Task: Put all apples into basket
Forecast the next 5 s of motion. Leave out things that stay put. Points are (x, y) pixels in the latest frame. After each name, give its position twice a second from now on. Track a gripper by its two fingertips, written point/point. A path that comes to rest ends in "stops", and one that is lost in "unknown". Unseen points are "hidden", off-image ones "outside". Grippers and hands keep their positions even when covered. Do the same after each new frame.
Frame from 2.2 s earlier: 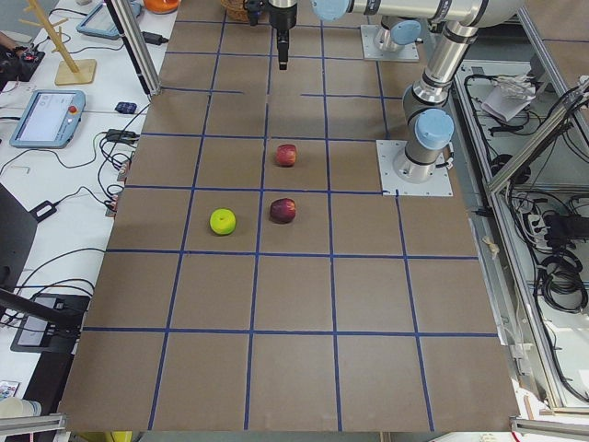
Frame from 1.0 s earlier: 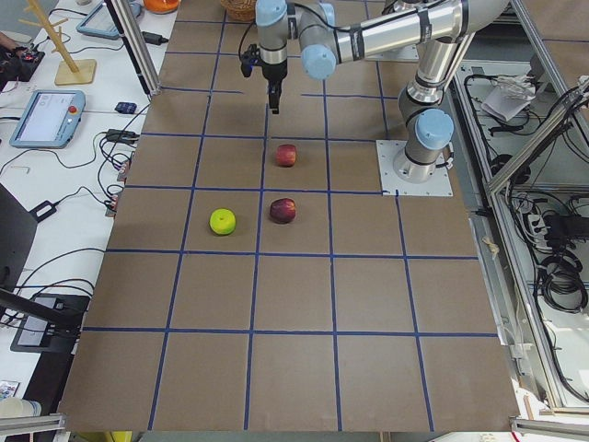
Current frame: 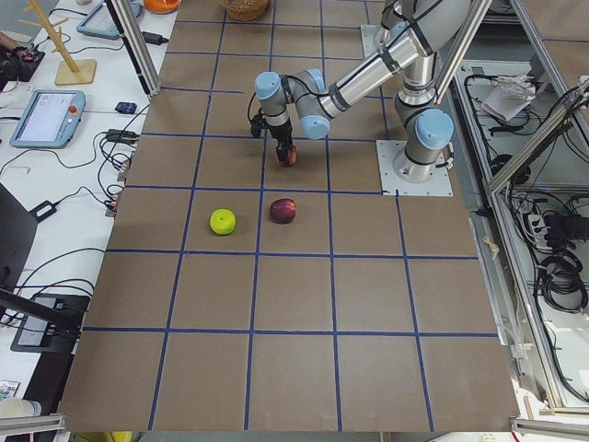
red apple: (286, 155) (285, 152) (278, 120) (271, 85) (269, 85) (269, 85) (269, 85) hidden hidden (270, 83) hidden
robot's left gripper: (287, 164)/(290, 145) (286, 165)/(289, 149) (273, 132)/(273, 117) (273, 96)/(272, 82) (270, 93)/(269, 76) (259, 91)/(255, 72) (256, 122)/(256, 102) (259, 168)/(263, 146) (268, 204)/(273, 182) (284, 217)/(287, 195) (285, 221)/(288, 200)
robot's right gripper: outside outside outside outside outside outside (269, 36)/(267, 23) (267, 71)/(265, 58) (266, 91)/(265, 77) (265, 86)/(265, 76) (249, 31)/(250, 22)

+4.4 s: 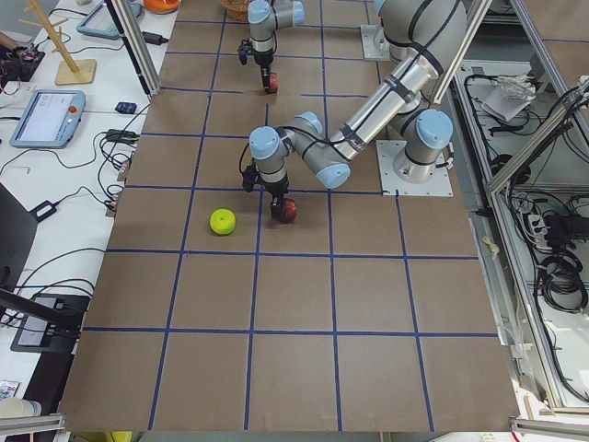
red apple: (270, 83) hidden hidden hidden hidden (242, 1) (234, 1) stops
dark red apple: (283, 210) (282, 207) (280, 200) (273, 151) (265, 103) (269, 90) (265, 90) stops
robot's left gripper: (281, 216)/(285, 194) (285, 220)/(289, 199) (279, 212)/(282, 194) (261, 160)/(260, 144) (266, 112)/(262, 97) (275, 99)/(272, 84) (269, 96)/(265, 80) (260, 96)/(254, 77) (247, 116)/(243, 95) (241, 165)/(240, 143) (216, 196)/(221, 173)
robot's right gripper: (267, 91)/(266, 81) (253, 46)/(254, 36) outside outside (245, 1)/outside outside outside (238, 3)/outside (249, 42)/(246, 31) (261, 81)/(258, 69) (266, 97)/(265, 84)

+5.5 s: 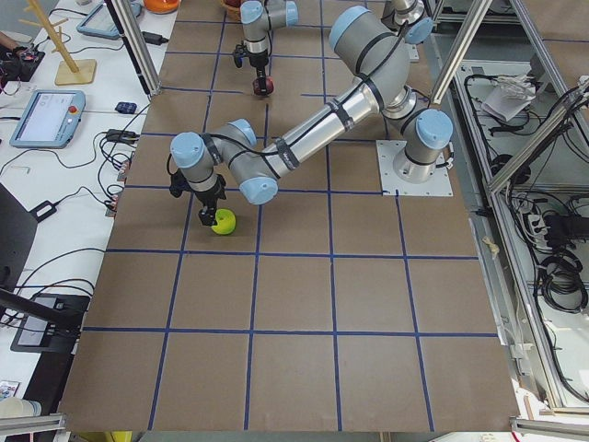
dark red apple: (263, 87) hidden hidden hidden hidden (249, 1) hidden hidden hidden hidden hidden
green apple: (223, 221) (223, 219) (223, 217) (226, 202) (238, 150) (249, 102) (257, 98) (265, 93) (271, 90) stops
robot's left gripper: (215, 223)/(223, 200) (219, 232)/(227, 208) (222, 237)/(229, 214) (223, 225)/(230, 204) (234, 174)/(236, 153) (249, 114)/(248, 98) (269, 98)/(267, 84) (267, 97)/(265, 81) (261, 82)/(259, 65) (275, 61)/(275, 43) (281, 69)/(282, 51)
robot's right gripper: (265, 96)/(263, 85) (239, 45)/(241, 35) outside outside outside outside outside outside (240, 25)/(240, 13) (250, 64)/(252, 50) (264, 91)/(264, 77)

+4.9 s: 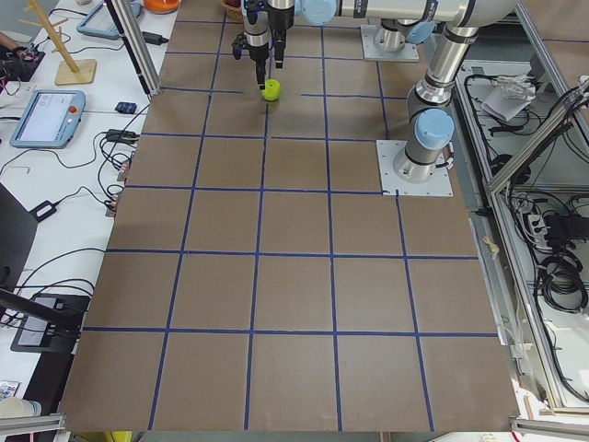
robot's left gripper: (279, 69)/(280, 51) (291, 69)/(290, 51) stops
robot's right gripper: (263, 89)/(264, 75) (271, 98)/(271, 84) (262, 86)/(263, 74) (241, 24)/(241, 14) outside outside outside outside outside outside (267, 2)/outside

